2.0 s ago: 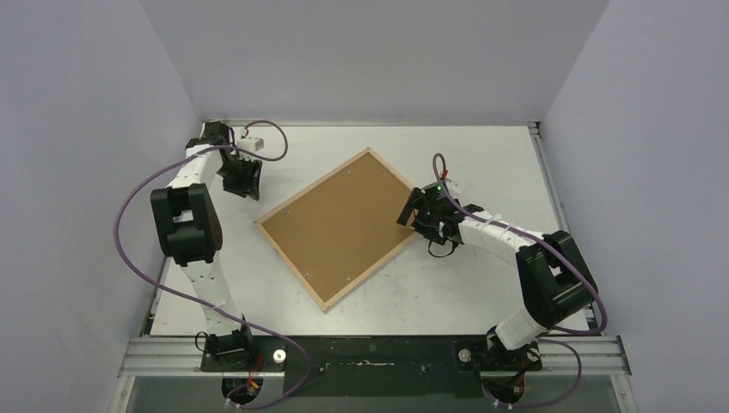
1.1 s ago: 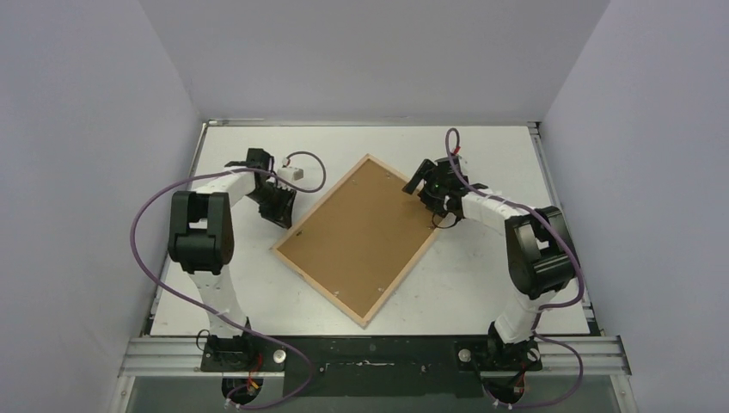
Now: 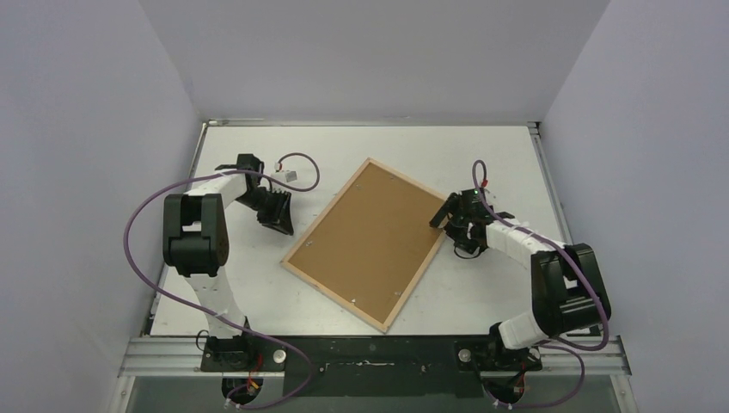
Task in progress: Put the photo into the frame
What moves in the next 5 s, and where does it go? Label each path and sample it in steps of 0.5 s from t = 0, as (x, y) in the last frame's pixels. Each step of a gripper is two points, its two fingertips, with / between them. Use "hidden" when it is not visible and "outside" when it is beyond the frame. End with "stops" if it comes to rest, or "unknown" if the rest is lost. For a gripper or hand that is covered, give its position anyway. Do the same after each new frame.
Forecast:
robot's left gripper: (290, 232)/(293, 233) (292, 232)/(295, 233) (278, 230)/(282, 230) (281, 248)/(285, 247) stops
robot's right gripper: (432, 225)/(456, 243) (418, 190)/(437, 209) (402, 177)/(427, 190) (326, 231)/(354, 232) (291, 245)/(318, 241) (281, 252)/(307, 247) (276, 253)/(303, 249) (274, 251)/(300, 248) (272, 250)/(299, 247) stops

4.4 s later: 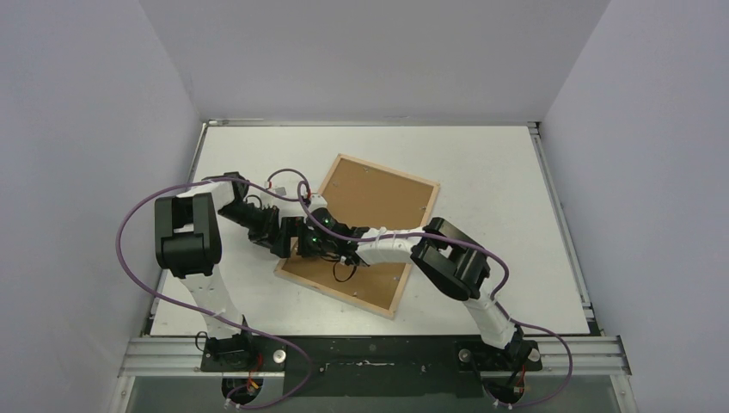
robot's left gripper: (285, 250)/(286, 250) (286, 250)/(287, 250) (286, 250)/(287, 250) (285, 247)/(286, 247) (283, 245)/(283, 245) (286, 250)/(287, 250) (296, 256)/(296, 256) (319, 266)/(319, 266) (306, 234)/(307, 235) (298, 199)/(301, 198) (296, 181)/(303, 180)
robot's right gripper: (272, 249)/(299, 246) (271, 247)/(298, 244) (270, 246)/(298, 243) (278, 250)/(306, 245) (377, 185)/(405, 194) (420, 209)/(446, 222) (409, 191)/(430, 207) (395, 166)/(417, 180) (391, 165)/(415, 177) (350, 173)/(377, 177) (318, 194)/(342, 191)

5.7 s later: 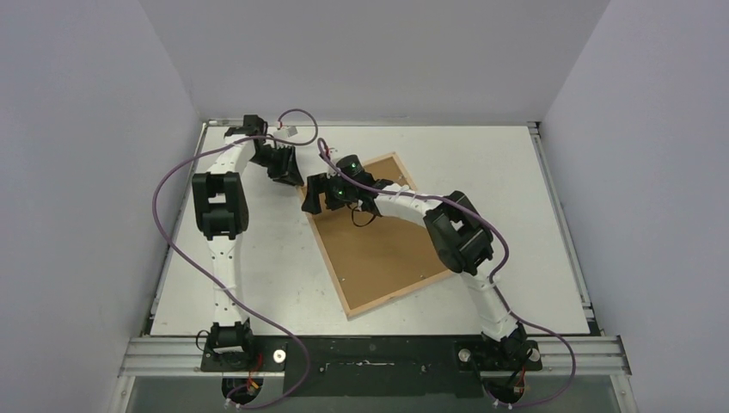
robot's right gripper: (303, 209)/(324, 201) (300, 215)/(321, 207) (297, 217)/(318, 209) (297, 218)/(318, 210) (295, 221)/(316, 213) (292, 224)/(313, 217) (299, 222)/(320, 217) (298, 220)/(319, 217) (293, 217)/(314, 214) (292, 216)/(313, 214) (350, 197)/(375, 200)

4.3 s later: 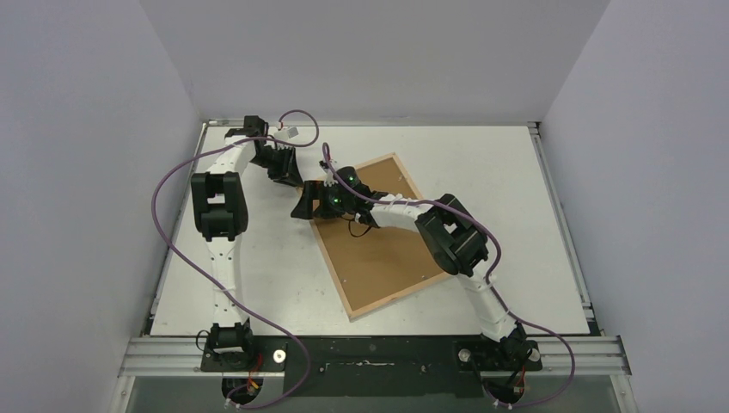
wooden picture frame: (376, 232) (382, 237) (388, 245) (388, 248) (388, 247) (388, 245) (383, 235) (386, 234) stops
robot's left gripper: (300, 186)/(304, 185) (300, 189)/(303, 189) (300, 214)/(302, 213) (302, 191)/(307, 190) (307, 200)/(311, 200) (308, 206)/(311, 206) (300, 219)/(302, 218) (300, 231)/(302, 231) stops
robot's right gripper: (292, 215)/(312, 214) (318, 216)/(341, 215) (394, 199)/(423, 205) (429, 254)/(459, 268) (434, 277)/(463, 293) (431, 269)/(457, 287) (434, 237)/(461, 254) (425, 195)/(452, 209) (323, 216)/(350, 213) (300, 226)/(324, 222) (292, 228)/(316, 225)

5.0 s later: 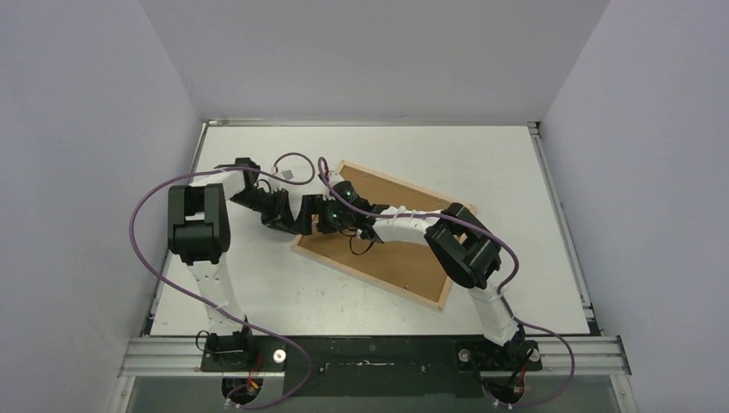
wooden picture frame: (388, 233) (388, 233) (388, 233) (388, 233) (388, 233) (388, 233) (389, 233) (389, 234) (390, 237) (390, 248) (390, 249)
robot's left gripper: (298, 231)/(299, 231) (298, 231)/(299, 231) (298, 232)/(299, 232) (298, 232)/(299, 231) (298, 232)/(299, 232) (298, 226)/(299, 226) (306, 200)/(309, 199) (317, 200)/(320, 198) (318, 203)/(319, 202) (315, 222)/(315, 222) (302, 221)/(305, 219)
robot's right gripper: (292, 229)/(316, 226) (292, 230)/(316, 227) (290, 227)/(313, 225) (290, 226)/(313, 223) (289, 224)/(312, 221) (302, 215)/(325, 213) (397, 192)/(423, 201) (428, 204)/(455, 217) (447, 206)/(473, 222) (432, 194)/(460, 206) (370, 183)/(399, 178)

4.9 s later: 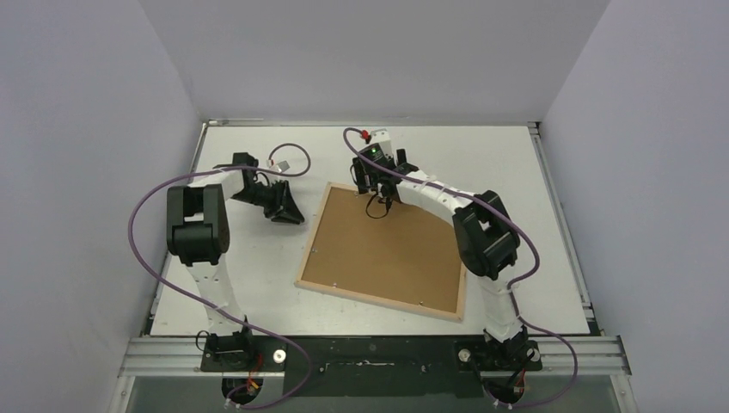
robot's left gripper: (301, 221)/(305, 220) (312, 214)/(319, 211) stops
robot's right gripper: (370, 183)/(399, 177) (359, 181)/(386, 170) (357, 194)/(383, 181) (354, 195)/(378, 182) (353, 196)/(378, 182) (354, 195)/(379, 181) (354, 193)/(381, 181) (356, 193)/(384, 182) (356, 192)/(385, 183) (357, 193)/(378, 186) (357, 192)/(374, 187)

